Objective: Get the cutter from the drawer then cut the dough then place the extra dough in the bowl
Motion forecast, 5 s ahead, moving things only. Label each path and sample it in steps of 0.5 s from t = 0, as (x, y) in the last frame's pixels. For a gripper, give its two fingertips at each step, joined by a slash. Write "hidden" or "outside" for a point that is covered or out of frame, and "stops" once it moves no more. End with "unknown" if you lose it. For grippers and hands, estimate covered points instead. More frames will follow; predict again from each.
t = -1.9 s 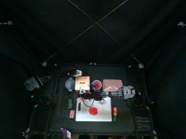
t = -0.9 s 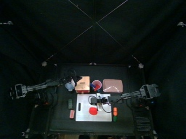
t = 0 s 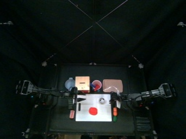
small metal cookie cutter: (102, 101) (102, 101) (102, 101) (102, 101) (102, 101) (100, 102) (98, 104) (95, 108) (94, 110) stops
left gripper: (86, 95)/(86, 99) (90, 97)/(90, 102) (90, 97)/(91, 102) (90, 97)/(90, 102) (90, 97)/(90, 102) (90, 97)/(90, 102) (89, 97)/(90, 102) stops
right gripper: (109, 98)/(109, 103) (107, 98)/(106, 101) (104, 98)/(104, 101) (103, 98)/(103, 101) (103, 99)/(103, 101) (102, 100)/(102, 101) (98, 102)/(99, 103) (95, 105)/(96, 106) (94, 107)/(95, 107) (94, 107)/(94, 108) (93, 107)/(94, 108)

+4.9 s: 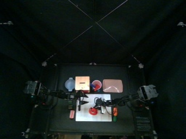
left gripper: (88, 98)/(89, 102) (88, 98)/(89, 102) (88, 98)/(89, 102) (88, 98)/(89, 102) (88, 98)/(88, 102) (88, 97)/(88, 102) (88, 99)/(88, 104) (90, 105)/(89, 111) (90, 108)/(90, 114) (90, 109)/(91, 114) (90, 109)/(92, 114)
right gripper: (93, 107)/(94, 108) (93, 108)/(94, 108) (93, 107)/(94, 109) (93, 106)/(94, 110) (94, 107)/(95, 112) (96, 106)/(97, 111) (99, 103)/(100, 107) (101, 102)/(101, 107) (98, 105)/(99, 109) (96, 106)/(97, 110) (95, 107)/(96, 111)

